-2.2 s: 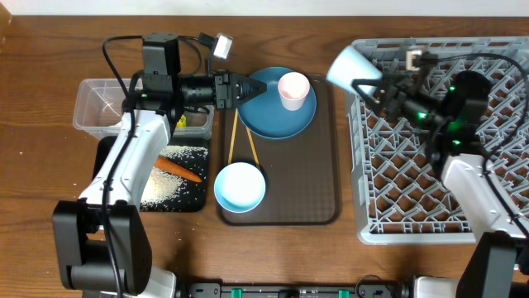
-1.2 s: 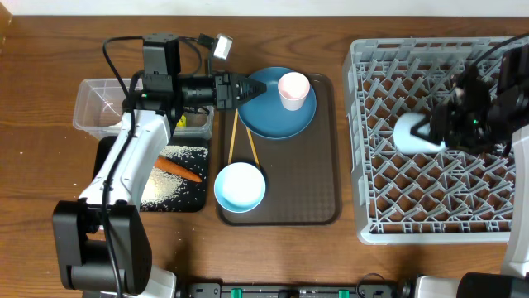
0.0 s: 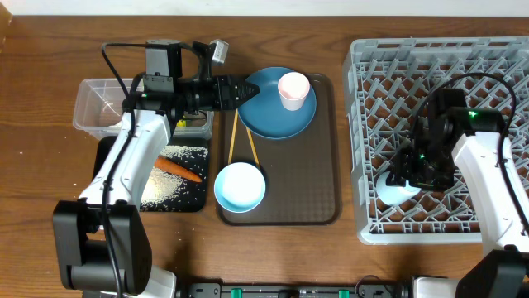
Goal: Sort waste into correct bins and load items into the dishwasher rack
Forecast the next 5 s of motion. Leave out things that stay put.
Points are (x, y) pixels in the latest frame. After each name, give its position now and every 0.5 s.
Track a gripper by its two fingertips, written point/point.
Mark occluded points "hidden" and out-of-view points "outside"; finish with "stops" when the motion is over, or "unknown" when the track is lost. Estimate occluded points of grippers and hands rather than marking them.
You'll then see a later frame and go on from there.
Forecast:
light blue cup: (397, 188) (390, 190) (385, 192) stops
pink cup: (293, 90) (293, 90) (293, 90) (293, 90) (292, 91) (289, 92) (286, 89) (277, 63) (285, 84) (288, 91) (290, 95)
left gripper: (259, 88)/(259, 91) (264, 88)/(263, 92) (274, 87)/(273, 93) (292, 84)/(290, 93) (288, 88)/(286, 97) (284, 90)/(282, 96) (281, 87)/(279, 93) (260, 60)/(260, 65) (270, 73)/(270, 77) (274, 79)/(273, 82) (276, 81)/(275, 84)
right gripper: (387, 182)/(400, 171) (388, 169)/(398, 151) (389, 157)/(397, 133) (389, 152)/(397, 129) (388, 154)/(396, 130) (387, 155)/(395, 131) (385, 154)/(393, 130) (367, 137)/(382, 116) (345, 127)/(359, 97) (327, 137)/(336, 92) (308, 146)/(316, 89)

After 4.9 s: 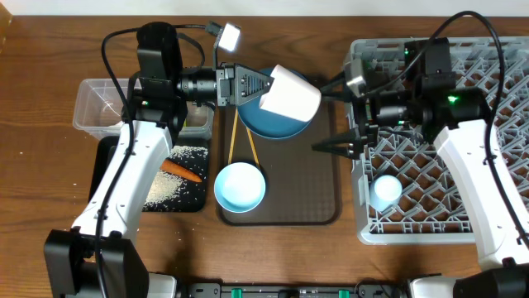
right gripper: (312, 147)/(319, 90) (298, 138)/(308, 84) (294, 128)/(304, 81) (294, 125)/(301, 78) (294, 123)/(297, 75) (293, 121)/(294, 73) (292, 121)/(293, 71) (290, 120)/(292, 70) (286, 121)/(292, 70) (283, 117)/(295, 71) (283, 112)/(296, 71)

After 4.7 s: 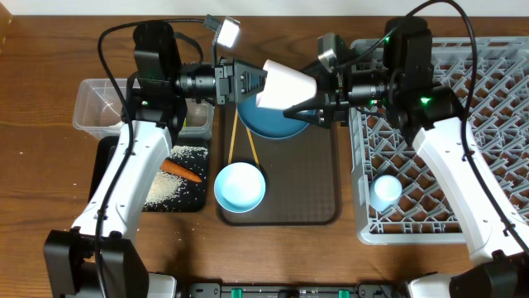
pink cup: (286, 86) (285, 84) (285, 84) (295, 86) (343, 99) (392, 113) (405, 128) (419, 143) (432, 158) (430, 163) (435, 163)
left gripper: (276, 74)/(275, 79) (274, 73)/(274, 80) (265, 70)/(265, 75) (257, 68)/(257, 72) (255, 70)/(255, 74) (252, 73)/(252, 77) stops
right gripper: (283, 113)/(296, 71) (283, 111)/(296, 70) (283, 110)/(297, 70) (292, 111)/(307, 73) (339, 119)/(353, 85) (385, 127)/(398, 98) (395, 138)/(413, 116) (405, 148)/(428, 134) (415, 159)/(443, 152) (413, 164)/(443, 157) (419, 162)/(447, 156)

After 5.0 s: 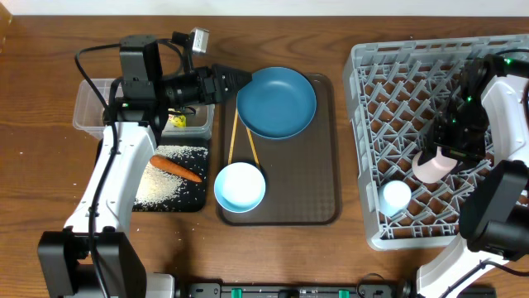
pink cup: (435, 163) (435, 161) (437, 157) (441, 151) (442, 155) (442, 159) (442, 163) (440, 167) (438, 171) hidden hidden
left gripper: (252, 75)/(252, 79) (252, 75)/(252, 79) (252, 75)/(252, 79) (252, 75)/(252, 79) (252, 76)/(252, 79) (252, 76)/(252, 79) (252, 76)/(252, 79) (249, 76)/(249, 79) (247, 75)/(247, 79) (241, 80)/(243, 94) (236, 84)/(240, 108)
right gripper: (419, 162)/(447, 156) (419, 160)/(448, 155) (421, 156)/(450, 151) (425, 151)/(455, 146) (425, 156)/(457, 154) (425, 160)/(460, 163) (423, 158)/(457, 161) (414, 134)/(436, 120) (405, 109)/(415, 79) (346, 99)/(345, 75) (298, 93)/(290, 73)

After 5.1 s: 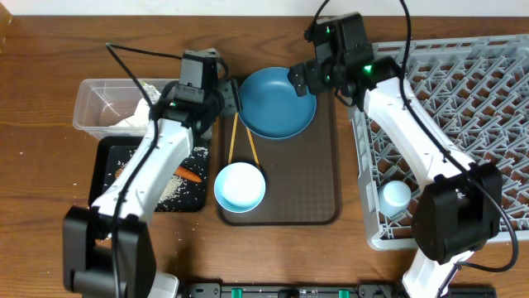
dark blue plate: (276, 103) (276, 103) (276, 103) (276, 103) (278, 109) (280, 104) (282, 86) (294, 92) stops
left gripper: (236, 84)/(241, 108) (246, 90)/(248, 112) (252, 95)/(254, 115) (250, 102)/(252, 118) (250, 106)/(251, 118) (250, 101)/(251, 113) (245, 86)/(247, 98) (258, 86)/(255, 95) stops
right gripper: (298, 94)/(290, 74) (299, 103)/(291, 82) (300, 108)/(292, 87) (300, 108)/(292, 87) (300, 108)/(292, 87) (297, 109)/(288, 88) (352, 94)/(332, 67) (363, 82)/(368, 77) (335, 84)/(342, 85) (330, 82)/(339, 85) (326, 79)/(338, 85)

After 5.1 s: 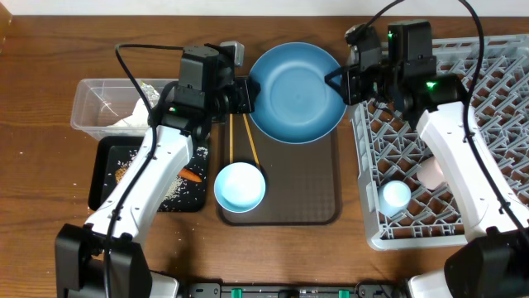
dark blue plate: (297, 93) (298, 94) (318, 79) (353, 66) (411, 64) (505, 66) (511, 68) (489, 70) (463, 70) (450, 82) (437, 94)
left gripper: (260, 86)/(256, 96) (269, 83)/(262, 99) (277, 70)/(268, 86) (275, 71)/(265, 88) (274, 76)/(264, 93) (274, 79)/(263, 97) (272, 81)/(262, 99) (270, 82)/(261, 101) (269, 84)/(260, 102) (266, 91)/(258, 108) (262, 99)/(255, 115)
right gripper: (325, 79)/(338, 84) (328, 74)/(337, 84) (346, 65)/(354, 76) (366, 55)/(374, 66) (415, 48)/(422, 57) (503, 41)/(508, 48) (518, 36)/(513, 42) (494, 28)/(486, 37) (452, 7)/(435, 26) (444, 4)/(424, 15) (436, 2)/(414, 3)

